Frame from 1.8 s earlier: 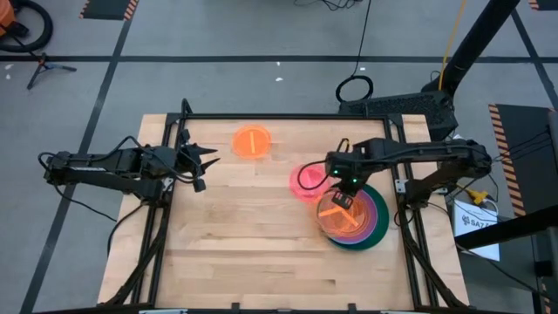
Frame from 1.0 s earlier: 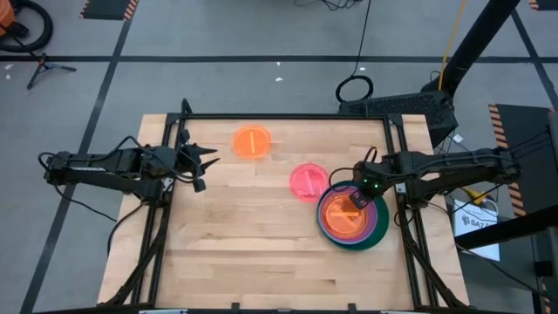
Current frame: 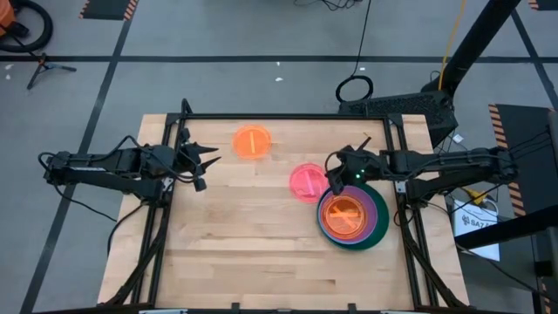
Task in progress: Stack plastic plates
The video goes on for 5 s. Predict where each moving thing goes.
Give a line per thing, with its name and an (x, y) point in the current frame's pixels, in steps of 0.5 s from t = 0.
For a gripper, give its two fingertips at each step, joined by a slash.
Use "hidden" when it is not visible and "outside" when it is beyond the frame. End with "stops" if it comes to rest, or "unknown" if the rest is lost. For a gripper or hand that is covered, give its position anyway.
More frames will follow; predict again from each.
translucent pink plate: (309, 182) (309, 182) (309, 182) (309, 182) (308, 183) (305, 183) (300, 181) (292, 179) (307, 198) (322, 217) (341, 215)
robot's right gripper: (325, 174)/(327, 173) (322, 172)/(325, 170) (319, 162)/(322, 160) (318, 165)/(323, 161) (319, 172)/(324, 166) (313, 172)/(315, 169) (312, 169)/(312, 169) (299, 161)/(299, 161) (303, 190)/(303, 190) (328, 197)/(328, 197) (349, 198)/(349, 198)

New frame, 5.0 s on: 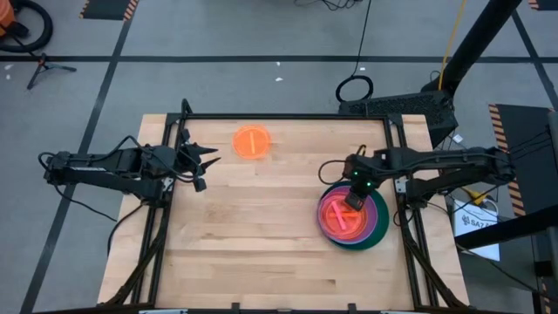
robot's left gripper: (218, 150)/(221, 157) (219, 149)/(221, 156) (219, 149)/(222, 156) (225, 153)/(228, 159) (244, 163)/(247, 169) (253, 162)/(256, 168) (256, 155)/(258, 160) (256, 155)/(259, 161) (254, 154)/(257, 160) (256, 155)/(257, 157) (258, 155)/(263, 164)
robot's right gripper: (349, 198)/(349, 198) (353, 200)/(355, 198) (353, 193)/(356, 190) (326, 182)/(327, 178) (324, 196)/(323, 190) (337, 199)/(335, 193) (339, 201)/(338, 195) (348, 190)/(348, 184) stops

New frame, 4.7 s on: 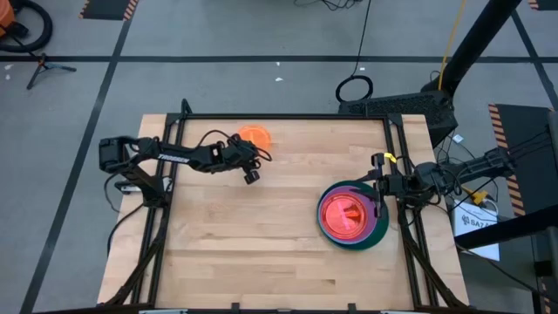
translucent orange plate: (251, 142) (251, 142) (252, 141) (257, 145) (265, 151) (280, 164) (297, 179) (311, 193) (323, 205) (332, 209) (339, 212)
robot's left gripper: (256, 154)/(259, 159) (256, 153)/(260, 162) (254, 152)/(258, 161) (258, 158)/(258, 160) (266, 164)/(266, 164) (292, 178)/(292, 178) (299, 199)/(299, 199) (305, 211)/(305, 211) (318, 224)/(318, 224) (320, 225)/(320, 225) (326, 231)/(326, 231)

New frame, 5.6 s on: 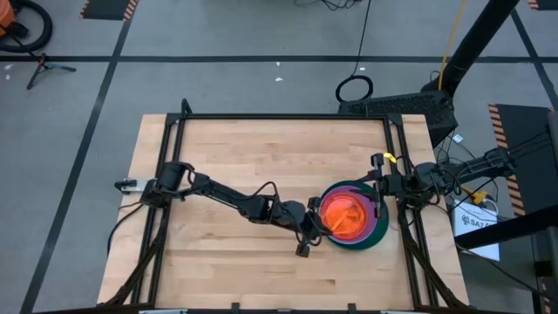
robot's left gripper: (332, 234)/(332, 234) (333, 229)/(332, 231) (332, 227)/(332, 231) (333, 224)/(332, 232) (318, 211)/(316, 219) (276, 198)/(275, 207) (259, 192)/(259, 200) (249, 193)/(248, 201) (243, 192)/(243, 199) stops
robot's right gripper: (349, 190)/(349, 183) (349, 190)/(349, 184) (349, 190)/(349, 184) (349, 190)/(349, 184) (347, 183)/(348, 177) (330, 187)/(331, 182) (333, 210)/(334, 206) (344, 208)/(346, 203) (341, 205)/(342, 201) (344, 205)/(346, 201) (326, 202)/(327, 197)

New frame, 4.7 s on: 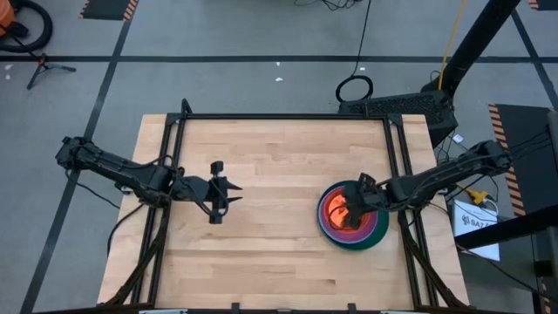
robot's left gripper: (242, 190)/(242, 197) (235, 187)/(235, 195) (222, 171)/(223, 179) (214, 164)/(216, 171) stops
robot's right gripper: (343, 204)/(345, 200) (323, 195)/(323, 192) (335, 180)/(335, 180) (348, 180)/(348, 180) (353, 182)/(353, 182) stops

